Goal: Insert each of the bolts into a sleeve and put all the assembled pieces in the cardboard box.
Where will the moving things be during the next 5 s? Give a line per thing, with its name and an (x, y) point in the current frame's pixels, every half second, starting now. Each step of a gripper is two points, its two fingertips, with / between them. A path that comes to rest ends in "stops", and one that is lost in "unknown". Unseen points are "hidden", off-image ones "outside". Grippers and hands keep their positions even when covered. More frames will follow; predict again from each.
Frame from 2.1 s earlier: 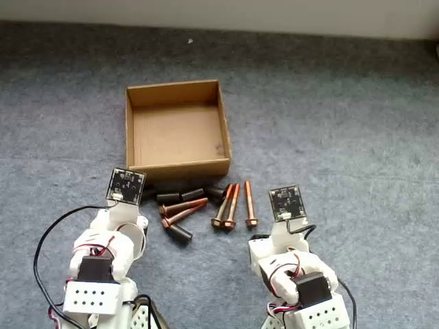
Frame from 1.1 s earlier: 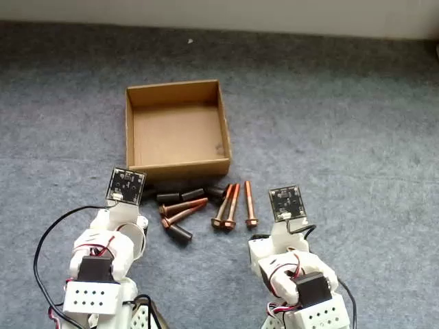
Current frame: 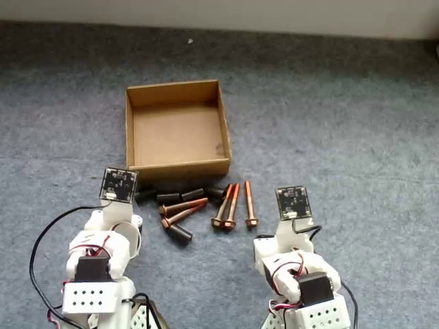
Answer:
black sleeve: (216, 193) (216, 193) (216, 193) (216, 193) hidden hidden hidden hidden (299, 193) (330, 188) (348, 186)
left gripper: (117, 219)/(122, 220) (102, 219)/(108, 219) (91, 218)/(96, 218) (91, 218)/(96, 218) (91, 218)/(96, 218) (91, 218)/(96, 218) (91, 218)/(97, 218) (95, 217)/(101, 218) (115, 198)/(121, 200) (172, 189)/(188, 198) (222, 195)/(246, 209)
right gripper: (274, 237)/(281, 236) (275, 214)/(289, 215) (264, 196)/(284, 195) (215, 202)/(231, 184) (201, 205)/(217, 186) (208, 204)/(219, 187) (217, 196)/(226, 185) (237, 182)/(249, 172) (297, 201)/(311, 199) (323, 194)/(336, 197) (338, 192)/(351, 197)

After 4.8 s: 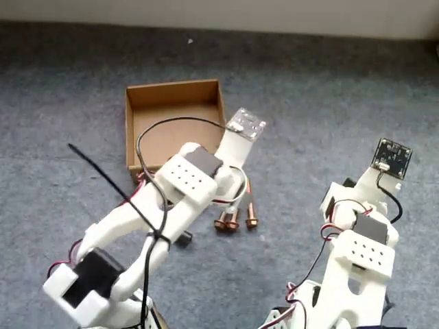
copper bolt: (250, 204) (250, 204) (247, 202) (244, 200) (244, 200) (244, 200) (244, 200) (237, 199) stops
copper bolt: (236, 208) (236, 208) (232, 205) (230, 204) (230, 204) (230, 204) (228, 202) (225, 200) (224, 199) (224, 199) hidden
copper bolt: (226, 208) (226, 208) (215, 202) hidden (213, 201) hidden (213, 201) hidden hidden hidden (213, 201)
left gripper: (211, 192)/(233, 208) (238, 199)/(265, 212) (240, 200)/(256, 206) (234, 194)/(251, 202) (229, 188)/(249, 201) (228, 193)/(247, 206) (234, 194)/(253, 207) (229, 188)/(246, 199) (226, 190)/(243, 202) (230, 195)/(245, 206) (235, 196)/(243, 202)

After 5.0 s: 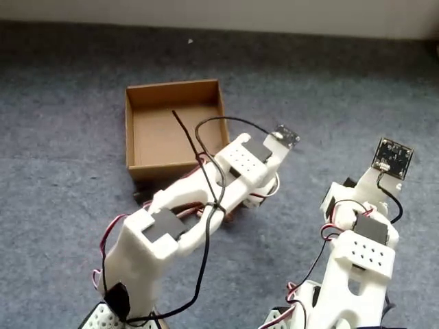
black sleeve: (348, 186) (348, 186) (346, 188) (346, 188) (346, 188) (346, 188) (344, 188) (343, 188) (343, 188) (327, 186) (285, 187)
copper bolt: (237, 199) hidden (189, 187) (195, 188) (196, 195) (196, 203) hidden hidden hidden hidden hidden
left gripper: (234, 196)/(242, 202) (211, 186)/(220, 188) (181, 184)/(189, 180) (165, 184)/(205, 169) (166, 186)/(200, 186) (170, 189)/(192, 206) (183, 192)/(201, 208) (193, 193)/(206, 209) (200, 192)/(207, 202) (200, 180)/(207, 186) (191, 163)/(201, 169)
right gripper: (338, 192)/(351, 197) (338, 192)/(351, 197) (337, 193)/(350, 198) (337, 193)/(350, 198) (337, 193)/(350, 198) (337, 193)/(350, 198) (335, 192)/(348, 198) (333, 191)/(346, 197) (333, 191)/(346, 197) (318, 190)/(332, 194) (276, 193)/(290, 191)

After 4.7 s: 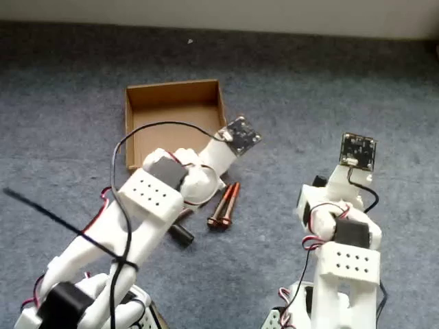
black sleeve: (319, 184) (267, 188) (215, 191) (193, 194) (189, 197) (193, 194) (194, 194) (194, 193) (190, 192) (197, 188) (204, 187)
copper bolt: hidden hidden (179, 144) (179, 142) (180, 138) (186, 147) (192, 153) (191, 152) (188, 176) (196, 182) (204, 185)
left gripper: (199, 174)/(206, 180) (187, 158)/(198, 163) (176, 142)/(190, 145) (172, 133)/(188, 136) (172, 128)/(189, 131) (177, 137)/(194, 140) (184, 143)/(200, 146) (184, 142)/(199, 144) (179, 167)/(214, 178) (145, 163)/(186, 168) (109, 167)/(142, 164)
right gripper: (311, 189)/(324, 192) (258, 194)/(273, 190) (206, 199)/(222, 188) (183, 204)/(199, 189) (180, 208)/(196, 191) (183, 204)/(199, 189) (185, 205)/(201, 190) (185, 204)/(199, 190) (185, 203)/(199, 189) (190, 195)/(206, 183) (196, 192)/(212, 181)

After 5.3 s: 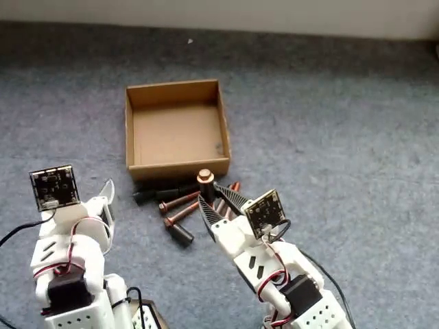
black sleeve: (206, 190) (217, 178) (213, 155) (209, 132) (211, 135) (214, 138) stops
copper bolt: (206, 188) (217, 176) (213, 154) (209, 131) (211, 132) (214, 134) stops
left gripper: (93, 184)/(111, 179) (91, 213)/(98, 213) (93, 216)/(99, 216) (95, 219)/(100, 219) stops
right gripper: (199, 195)/(215, 184) (209, 182)/(225, 173) (205, 159)/(221, 153) (202, 136)/(216, 132) (205, 148)/(223, 141) (208, 160)/(229, 151) (190, 208)/(214, 195) (170, 228)/(196, 212) (154, 240)/(184, 223) (165, 244)/(185, 226) (173, 242)/(186, 228)

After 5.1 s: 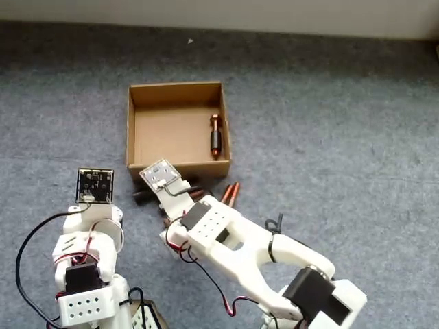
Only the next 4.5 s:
black sleeve: hidden hidden hidden (271, 184) (307, 168) (325, 167) stops
left gripper: (95, 219)/(100, 219) (95, 219)/(100, 219) (103, 212)/(109, 213) (111, 205)/(118, 207) (154, 183)/(180, 199) (206, 188)/(234, 208) (226, 191)/(252, 208) (225, 189)/(253, 200) (223, 193)/(244, 204) (226, 197)/(237, 204)
right gripper: (174, 242)/(186, 228) (176, 241)/(187, 228) (216, 218)/(228, 212) (255, 195)/(270, 195) (297, 171)/(309, 178) (316, 169)/(327, 178) stops

